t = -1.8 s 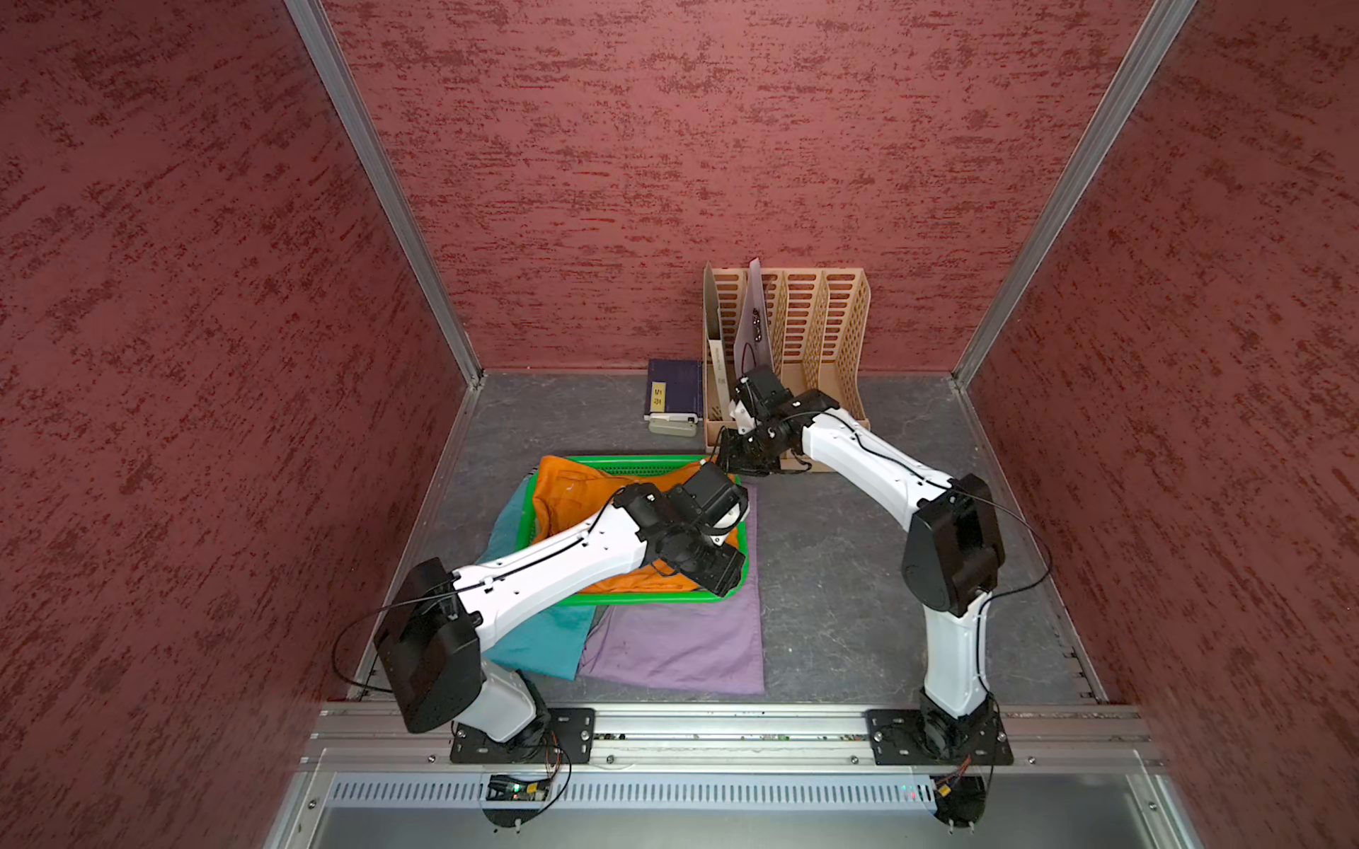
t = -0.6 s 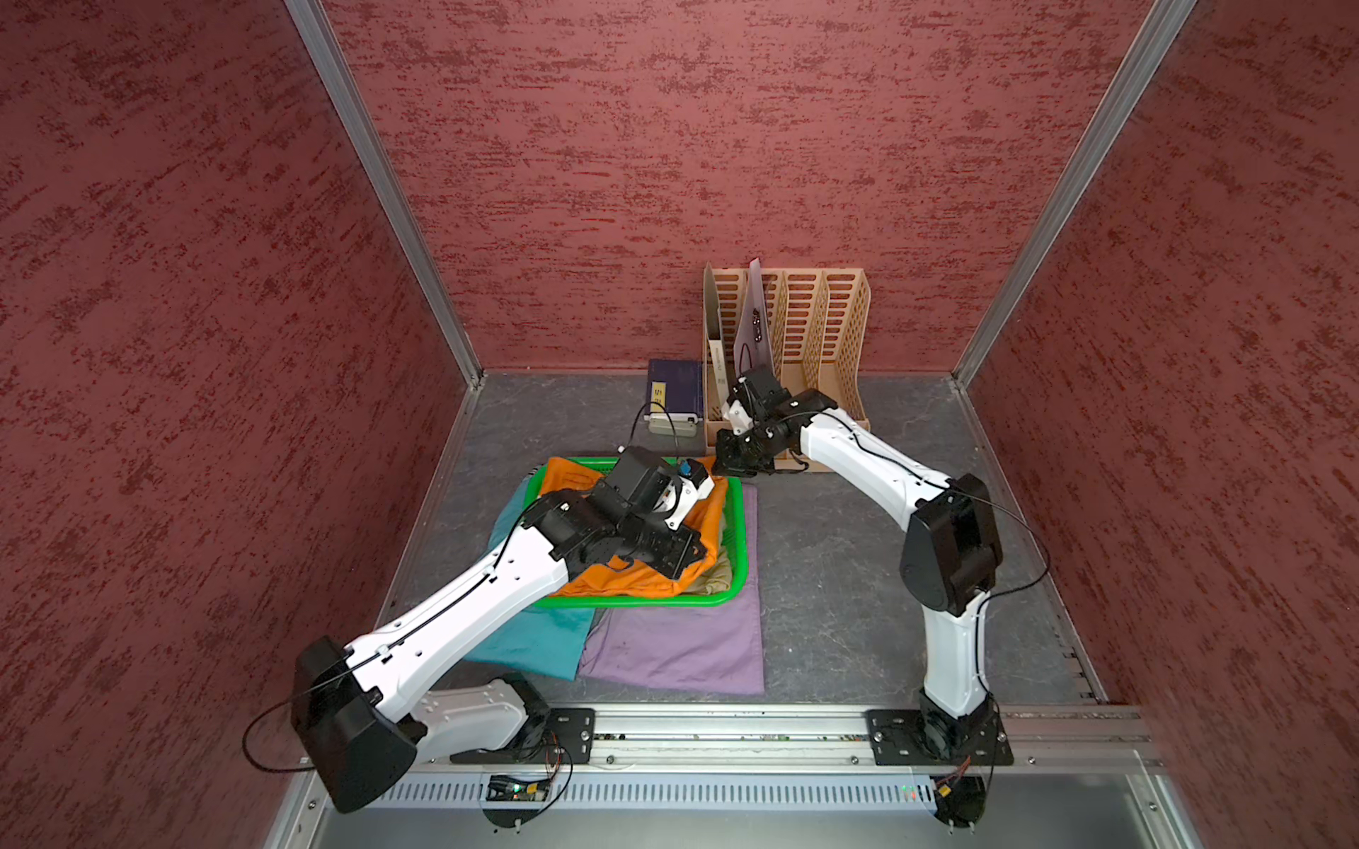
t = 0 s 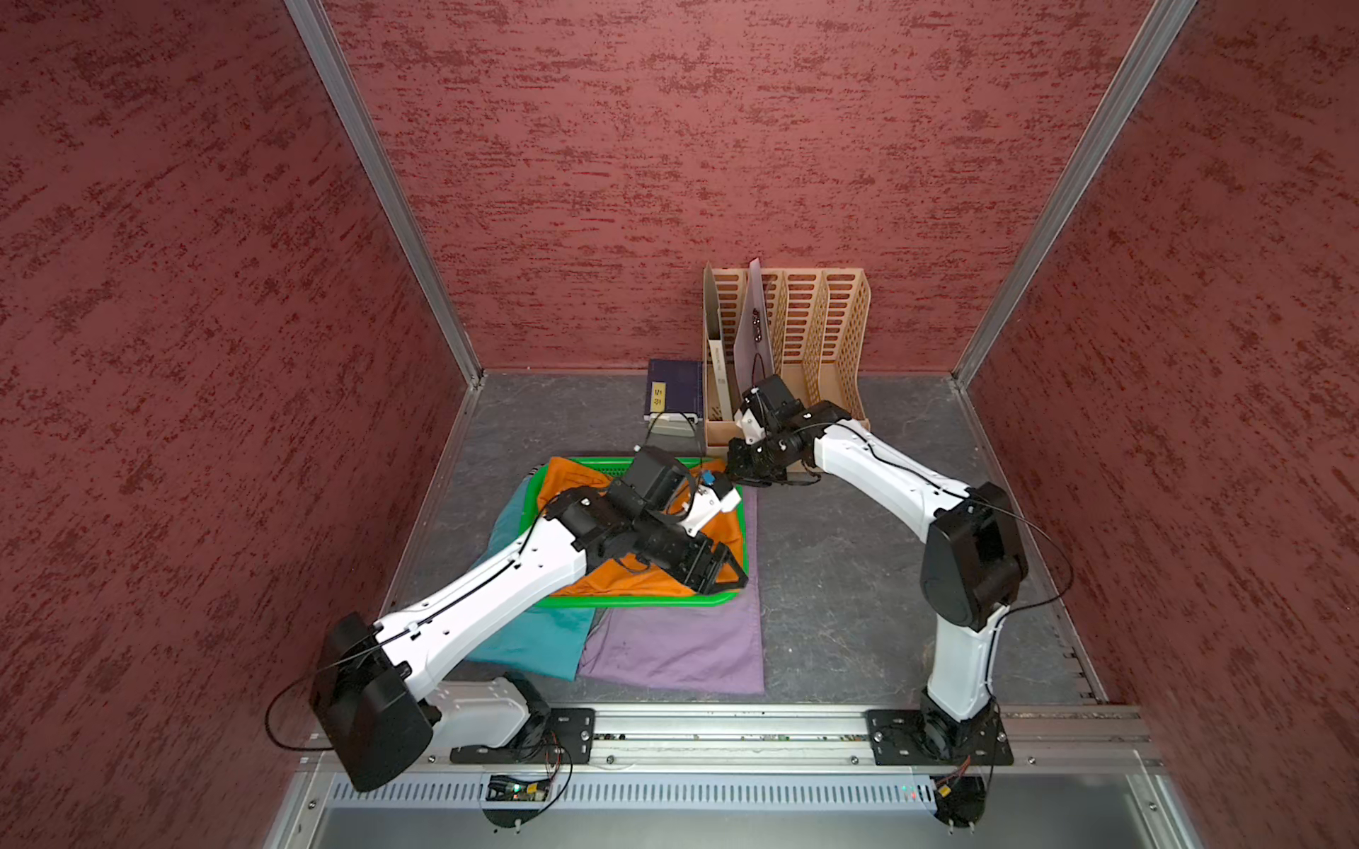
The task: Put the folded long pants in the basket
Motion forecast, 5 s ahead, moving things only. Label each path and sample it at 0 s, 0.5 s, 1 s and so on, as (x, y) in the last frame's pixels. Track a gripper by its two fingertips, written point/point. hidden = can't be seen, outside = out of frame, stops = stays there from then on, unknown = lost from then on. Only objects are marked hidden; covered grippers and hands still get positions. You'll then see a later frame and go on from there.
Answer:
green plastic basket: (633, 531) (633, 531) (633, 531) (633, 531) (633, 531) (633, 531) (633, 531) (614, 520) (597, 510) (606, 517) (609, 520)
folded orange pants: (633, 529) (633, 530) (633, 531) (633, 531) (633, 531) (633, 531) (633, 531) (615, 521) (599, 512) (608, 519) (612, 522)
folded purple pants: (679, 594) (679, 594) (679, 594) (679, 594) (679, 594) (679, 594) (679, 594) (679, 594) (686, 594) (777, 588) (813, 586)
robot's left gripper: (718, 566)/(744, 582) (701, 542)/(724, 547) (632, 509)/(663, 504) (620, 520)/(647, 512) (724, 535)/(761, 542) (721, 528)/(755, 540) (724, 530)/(745, 539) (718, 523)/(733, 528) (691, 506)/(705, 510) (690, 510)/(714, 515) (698, 511)/(732, 518)
robot's right gripper: (727, 476)/(736, 478) (726, 483)/(755, 488) (723, 508)/(754, 513) (744, 511)/(774, 515) (778, 530)/(806, 538) (782, 526)/(810, 536) (782, 531)/(810, 540) (771, 541)/(795, 552) (736, 563)/(745, 566) (834, 540)/(858, 551) (802, 531)/(820, 540)

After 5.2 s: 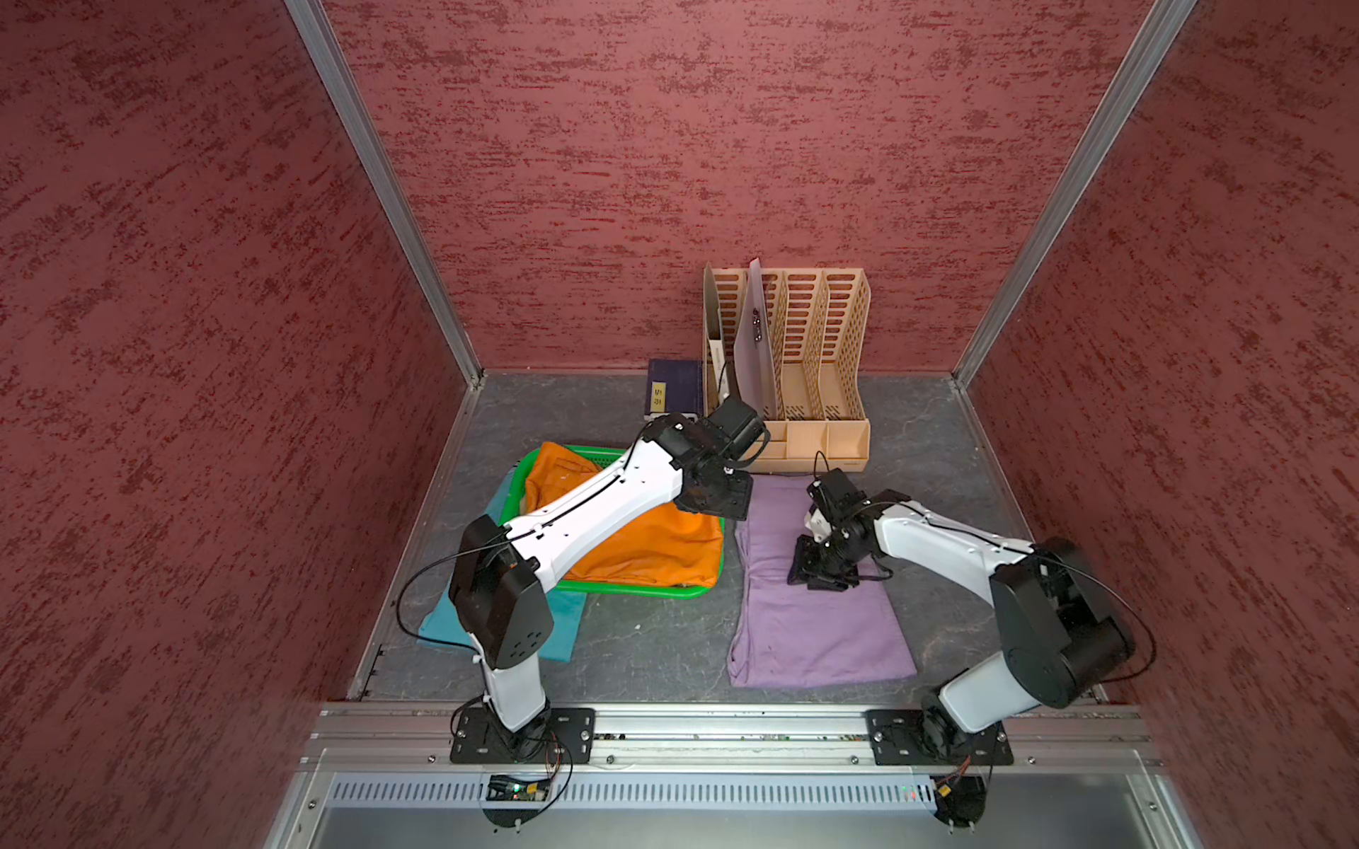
folded purple pants: (813, 586) (886, 579) (888, 586) (890, 592) (892, 596) (892, 596) (882, 594) (851, 586) (847, 584) stops
robot's left gripper: (706, 503)/(741, 509) (713, 496)/(751, 502) (712, 499)/(750, 504) (734, 505)/(772, 508) (768, 562)/(804, 567) (768, 573)/(793, 577) (782, 572)/(784, 572) (748, 538)/(750, 538) (736, 540)/(769, 543) (745, 558)/(761, 560) (744, 548)/(749, 548)
robot's right gripper: (791, 580)/(810, 585) (876, 560)/(899, 573) (810, 513)/(827, 520) (814, 563)/(842, 570) (855, 537)/(882, 550) (859, 539)/(885, 552) (864, 541)/(891, 555) (895, 534)/(934, 559) (914, 562)/(953, 593) (907, 560)/(944, 590) (902, 556)/(937, 586)

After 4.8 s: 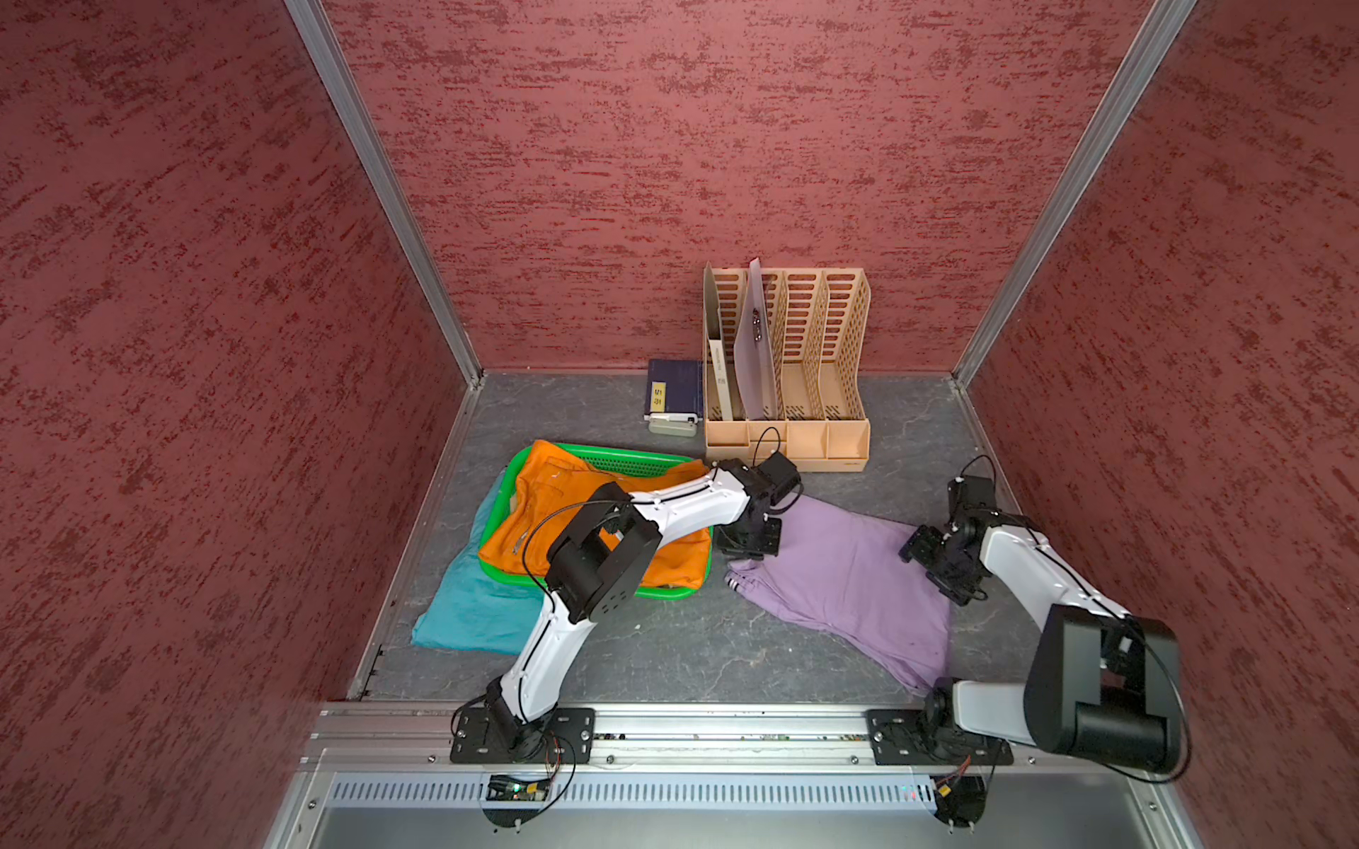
folded purple pants: (847, 584) (832, 564) (826, 555) (836, 544) (773, 499) (699, 479) (653, 488) (608, 498) (592, 501) stops
robot's left gripper: (752, 557)/(756, 557) (732, 534)/(736, 534) (731, 534)/(736, 534) (746, 527)/(751, 528) (706, 473)/(712, 473) (547, 468)/(552, 467) (498, 493)/(503, 492) (503, 500)/(508, 498) (473, 489)/(518, 470) (498, 480)/(537, 460) (503, 479)/(541, 458)
robot's right gripper: (906, 559)/(941, 589) (901, 556)/(935, 584) (895, 566)/(913, 582) (910, 551)/(912, 553) (879, 496)/(882, 497) (728, 471)/(731, 472) (680, 492)/(682, 493) (686, 500)/(688, 501) (685, 501)/(714, 509) (698, 503)/(716, 510) (687, 515)/(700, 519)

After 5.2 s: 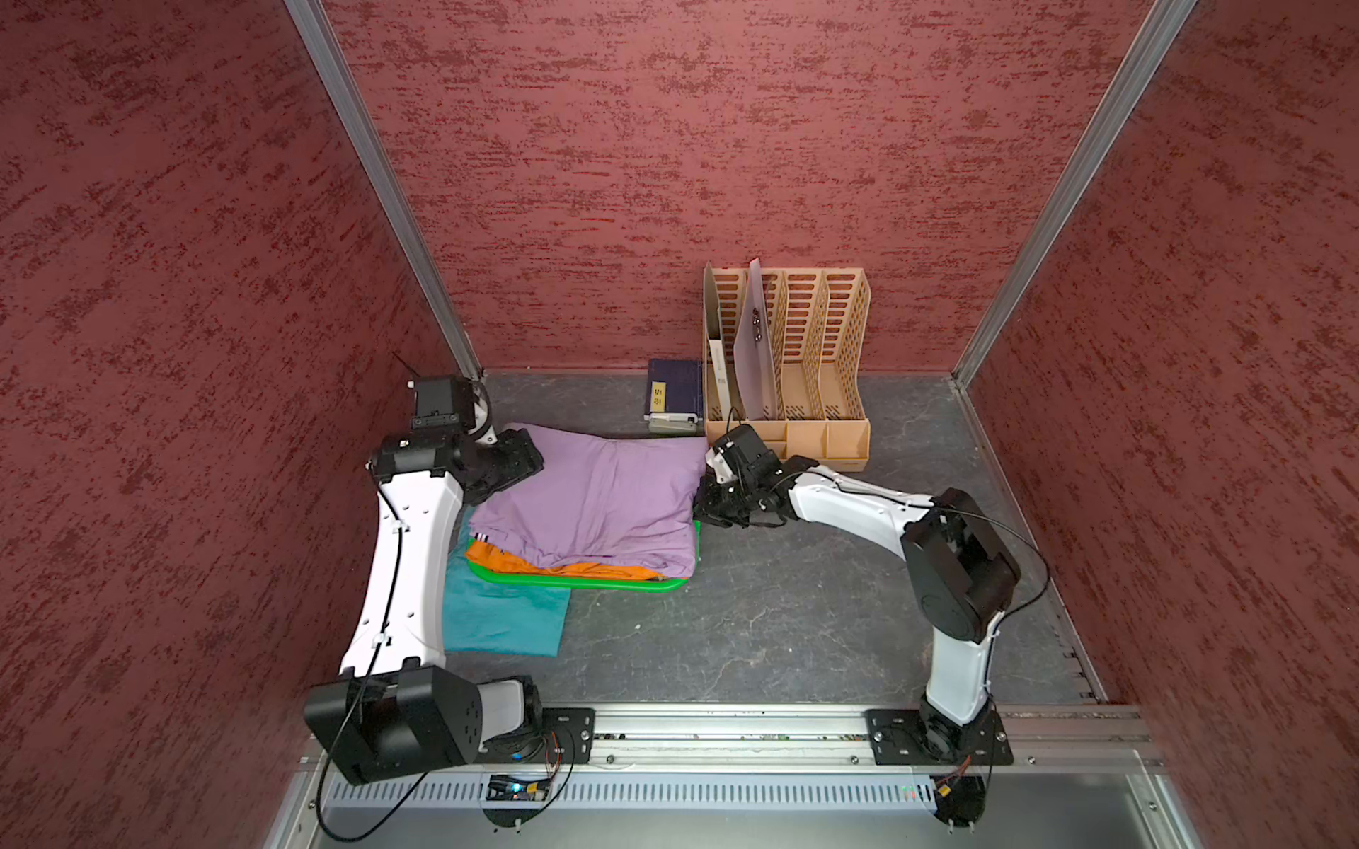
green plastic basket: (586, 516) (629, 520) (697, 520) (716, 520) (752, 518) (803, 512) (826, 512) stops
folded orange pants: (586, 516) (629, 520) (697, 520) (716, 520) (752, 518) (803, 512) (826, 512) stops
folded purple pants: (592, 501) (634, 504) (701, 503) (720, 504) (757, 502) (809, 494) (830, 493) stops
folded teal pants: (505, 565) (538, 565) (594, 563) (606, 560) (615, 559) (618, 556) (620, 556) (620, 556) (620, 564) (615, 564) (603, 568)
robot's left gripper: (504, 480)/(541, 459) (502, 481)/(540, 461) (539, 520)/(560, 505) (576, 562)/(591, 551) (587, 561)/(601, 549) (573, 562)/(588, 549) (564, 560)/(583, 543) (565, 511)/(592, 489) (547, 573)/(569, 547) (551, 579)/(566, 553) (529, 543)/(544, 516)
robot's right gripper: (687, 515)/(692, 517) (730, 515)/(735, 518) (801, 512)/(805, 515) (807, 512)/(811, 515) (848, 522)/(855, 524) (898, 516)/(907, 519) (926, 502)/(950, 513) (857, 469)/(888, 481) (646, 544)/(673, 539) (636, 511)/(649, 510) (580, 524)/(599, 519)

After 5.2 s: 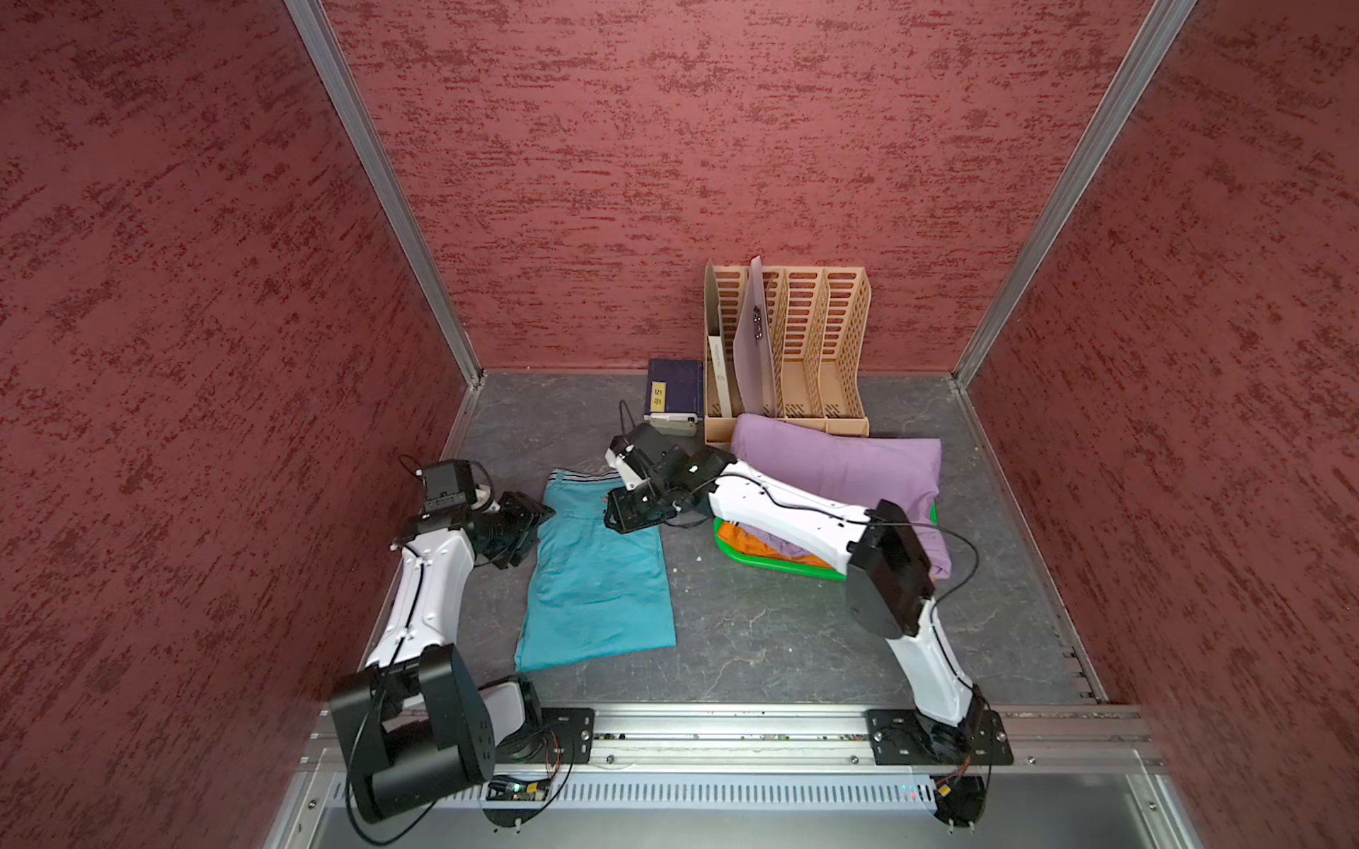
folded teal pants: (597, 571) (595, 569) (599, 537) (605, 516) (614, 519) stops
robot's left gripper: (540, 538)/(554, 512) (588, 466)/(604, 448) (540, 505)/(556, 484) (525, 480)/(546, 455) (521, 473)/(544, 448) (536, 510)/(564, 483) (534, 499)/(567, 481) (538, 461)/(574, 457) (542, 492)/(575, 488) (550, 494)/(572, 491) (558, 492)/(562, 491)
robot's right gripper: (608, 521)/(624, 517) (633, 639)/(639, 636) (666, 573)/(675, 570) (643, 509)/(662, 504) (643, 571)/(656, 565) (648, 514)/(667, 509) (657, 539)/(676, 534) stops

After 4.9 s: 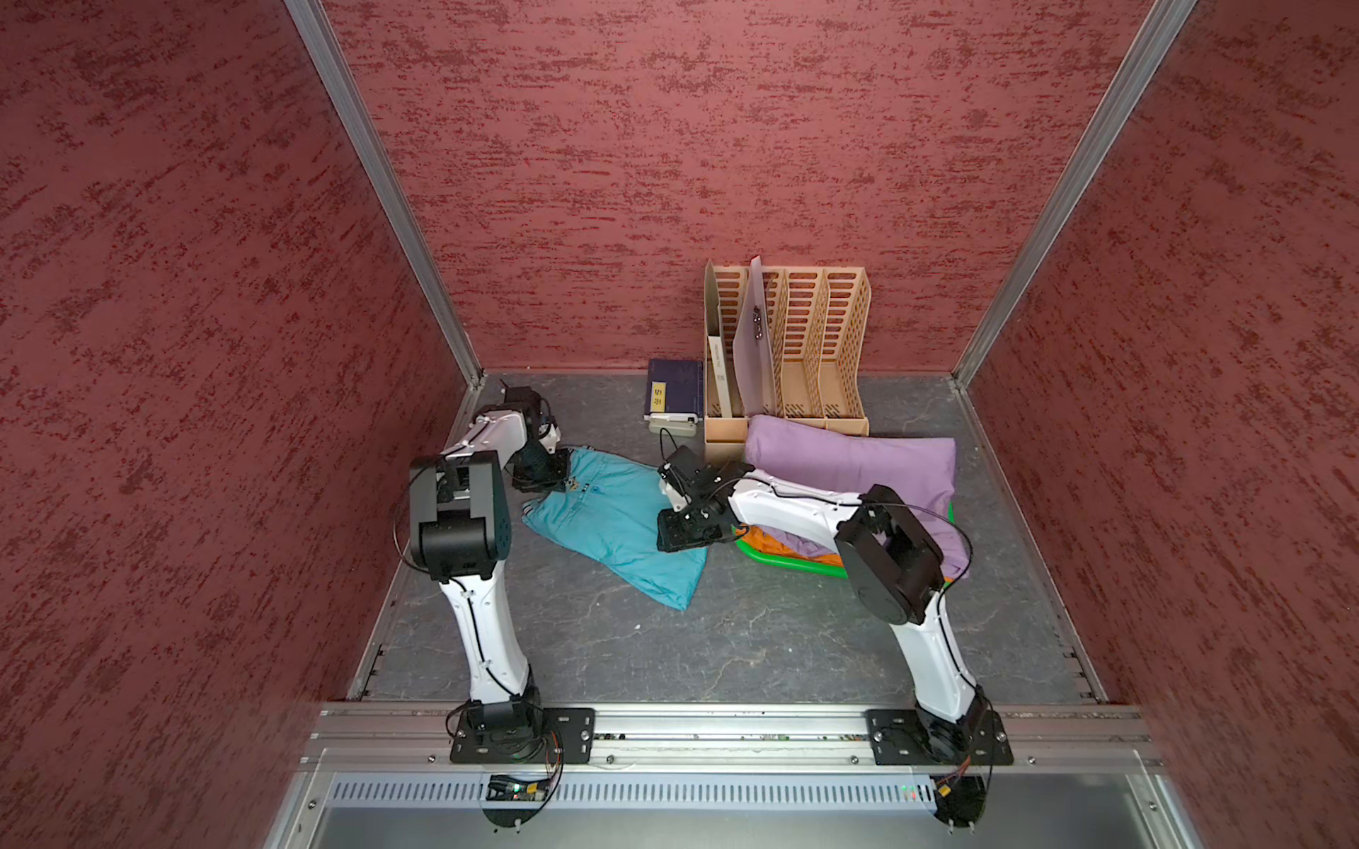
folded teal pants: (622, 522) (599, 518) (592, 518) (592, 518) (592, 516) (657, 497) (738, 473) (817, 461) (857, 483) (863, 495) (858, 499)
robot's left gripper: (560, 491)/(563, 491) (517, 508)/(521, 507) (514, 509)/(518, 508) (514, 509)/(518, 508) (513, 509)/(517, 508) (510, 496)/(514, 494) (576, 428)/(581, 427) (733, 438)/(738, 437) (766, 451)/(770, 450) (771, 468)/(775, 467) (742, 453)/(761, 449)
robot's right gripper: (660, 547)/(680, 543) (659, 526)/(688, 522) (654, 512)/(681, 511) (670, 511)/(698, 509) (660, 513)/(667, 513) (658, 486)/(662, 486) (747, 436)/(752, 436) (898, 443)/(903, 444) (949, 474)/(954, 475) (950, 492)/(955, 494) (939, 469)/(973, 483)

